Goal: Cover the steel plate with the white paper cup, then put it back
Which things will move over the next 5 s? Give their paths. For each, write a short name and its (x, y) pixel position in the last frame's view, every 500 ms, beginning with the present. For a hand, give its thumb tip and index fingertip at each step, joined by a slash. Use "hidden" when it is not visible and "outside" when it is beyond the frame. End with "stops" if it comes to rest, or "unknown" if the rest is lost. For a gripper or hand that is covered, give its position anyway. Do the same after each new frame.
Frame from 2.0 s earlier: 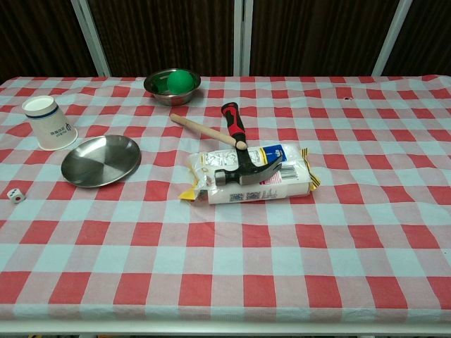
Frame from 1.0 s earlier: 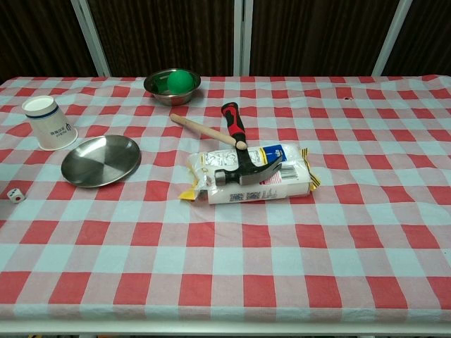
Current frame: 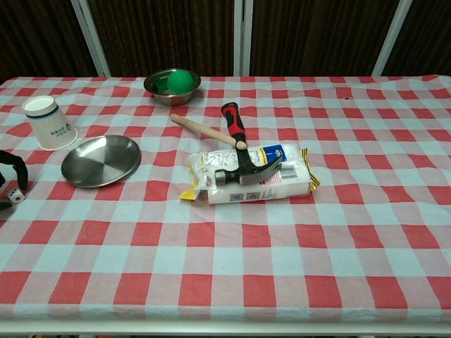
small white die: (16, 196) (19, 190) (60, 170) (97, 164) (101, 170) (101, 170) (101, 170) (101, 170) (101, 170) (101, 170) hidden
white paper cup: (50, 124) (50, 124) (50, 124) (50, 124) (50, 124) (50, 124) (50, 124) (50, 121) (60, 119) (82, 129) (96, 150)
black and silver robot hand: (11, 205)/(23, 187) (15, 196)/(25, 183) (56, 175)/(65, 164) (82, 159)/(94, 138) (45, 140)/(57, 104) (19, 124)/(18, 90) (42, 127)/(36, 96) (52, 122)/(45, 98) (59, 117)/(56, 94) (79, 129)/(82, 103) (94, 152)/(99, 124)

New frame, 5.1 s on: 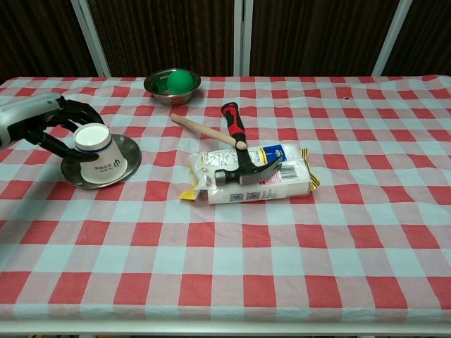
white paper cup: (99, 154) (92, 140) (92, 143) (96, 149) (89, 144) (90, 146) (94, 154) (91, 147) (85, 141) (90, 146) (97, 157)
black and silver robot hand: (97, 156)/(103, 128) (91, 141)/(94, 114) (90, 144)/(94, 117) (94, 151)/(99, 123) (89, 145)/(91, 118) (89, 147)/(92, 120) (92, 156)/(97, 127) (90, 148)/(92, 121) (85, 142)/(86, 115) (89, 147)/(92, 120) (94, 159)/(99, 129)

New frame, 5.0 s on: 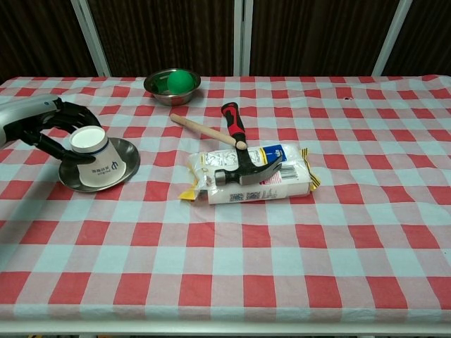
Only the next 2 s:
white paper cup: (97, 157) (78, 125) (62, 113) (56, 115) (58, 117)
black and silver robot hand: (94, 159)/(99, 129) (77, 125)/(77, 98) (63, 113)/(59, 88) outside outside

